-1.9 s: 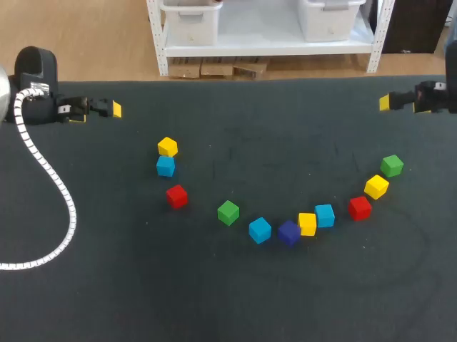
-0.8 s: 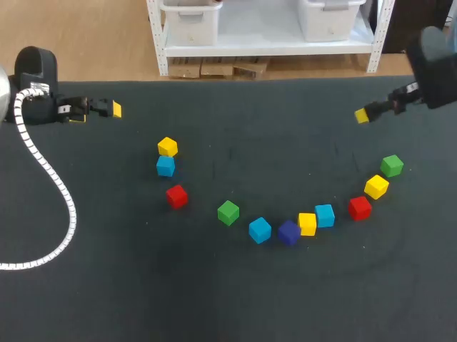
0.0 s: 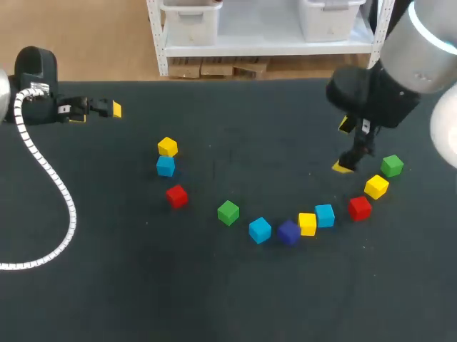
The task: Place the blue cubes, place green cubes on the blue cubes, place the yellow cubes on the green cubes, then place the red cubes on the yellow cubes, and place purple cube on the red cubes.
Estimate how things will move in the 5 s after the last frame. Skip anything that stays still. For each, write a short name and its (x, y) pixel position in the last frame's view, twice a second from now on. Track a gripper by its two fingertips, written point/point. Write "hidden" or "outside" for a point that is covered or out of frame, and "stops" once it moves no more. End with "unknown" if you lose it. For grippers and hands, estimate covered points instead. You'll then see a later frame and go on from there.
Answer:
light blue cube: (324, 216) (324, 216) (324, 216) (324, 216) (324, 216) (318, 196) (298, 169) (283, 164) (271, 162) (266, 162) (266, 162)
robot's right gripper: (338, 167)/(345, 131) (347, 205)/(332, 167) (340, 228)/(327, 193) (332, 235)/(322, 200) (328, 227)/(322, 205) (321, 202)/(319, 190) (302, 174)/(300, 163) (288, 162)/(286, 152) (273, 166)/(272, 156) (267, 166)/(267, 157) (267, 164)/(268, 138)

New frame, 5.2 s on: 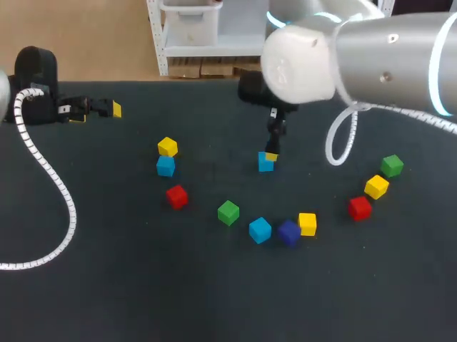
light blue cube: (260, 230) (260, 230) (260, 230) (260, 230) (262, 229) (269, 227) (274, 226) (279, 220) (286, 210) (293, 201) (295, 188)
robot's right gripper: (271, 159)/(276, 133) (270, 174)/(284, 147) (262, 210)/(279, 181) (257, 232)/(276, 201) (251, 238)/(267, 210) (258, 225)/(262, 219) (261, 226)/(266, 215) (261, 233)/(283, 203) (269, 228)/(280, 213) (279, 215)/(283, 202) (300, 181)/(300, 169)

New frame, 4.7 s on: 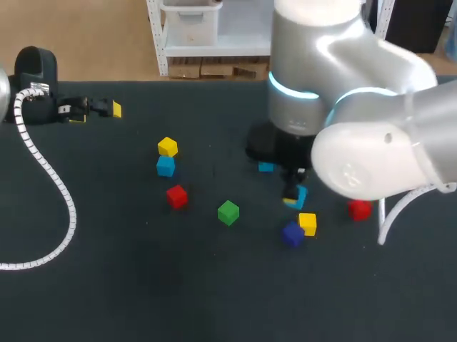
light blue cube: (296, 197) (294, 183) (291, 169) (289, 158) (286, 159) (285, 157) (285, 157) (284, 157) (284, 157) (284, 159) (284, 161)
robot's right gripper: (290, 200)/(292, 188) (298, 179)/(295, 167) (289, 168)/(285, 157) (285, 163)/(281, 153) (283, 163)/(279, 153) (282, 162)/(279, 152) (290, 167)/(284, 140) (288, 160)/(286, 148) (290, 159)/(287, 150) (291, 163)/(289, 153) (289, 166)/(287, 156)

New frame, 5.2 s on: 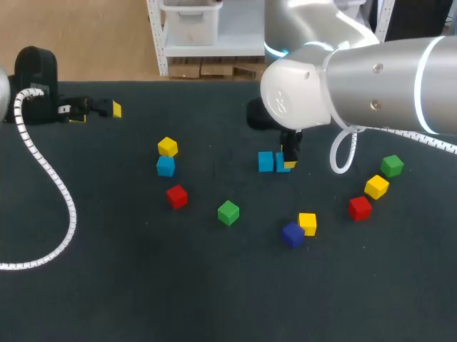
robot's right gripper: (289, 166)/(287, 157) (288, 165)/(287, 156) (288, 164)/(286, 155) (288, 169)/(286, 151) (290, 167)/(288, 140) (310, 137)/(318, 110) (324, 111)/(343, 86) (335, 106)/(356, 80) stops

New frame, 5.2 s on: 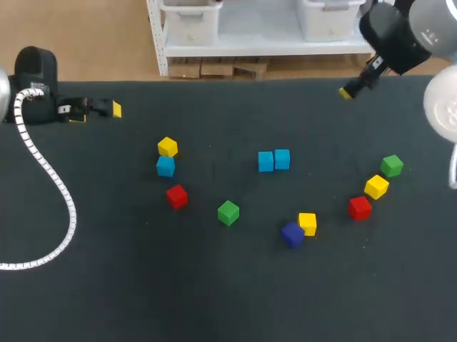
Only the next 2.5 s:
robot's right gripper: (345, 93)/(370, 67) (365, 73)/(398, 55) (369, 77)/(405, 59) (369, 78)/(404, 59) (364, 72)/(401, 65) (363, 55)/(397, 56)

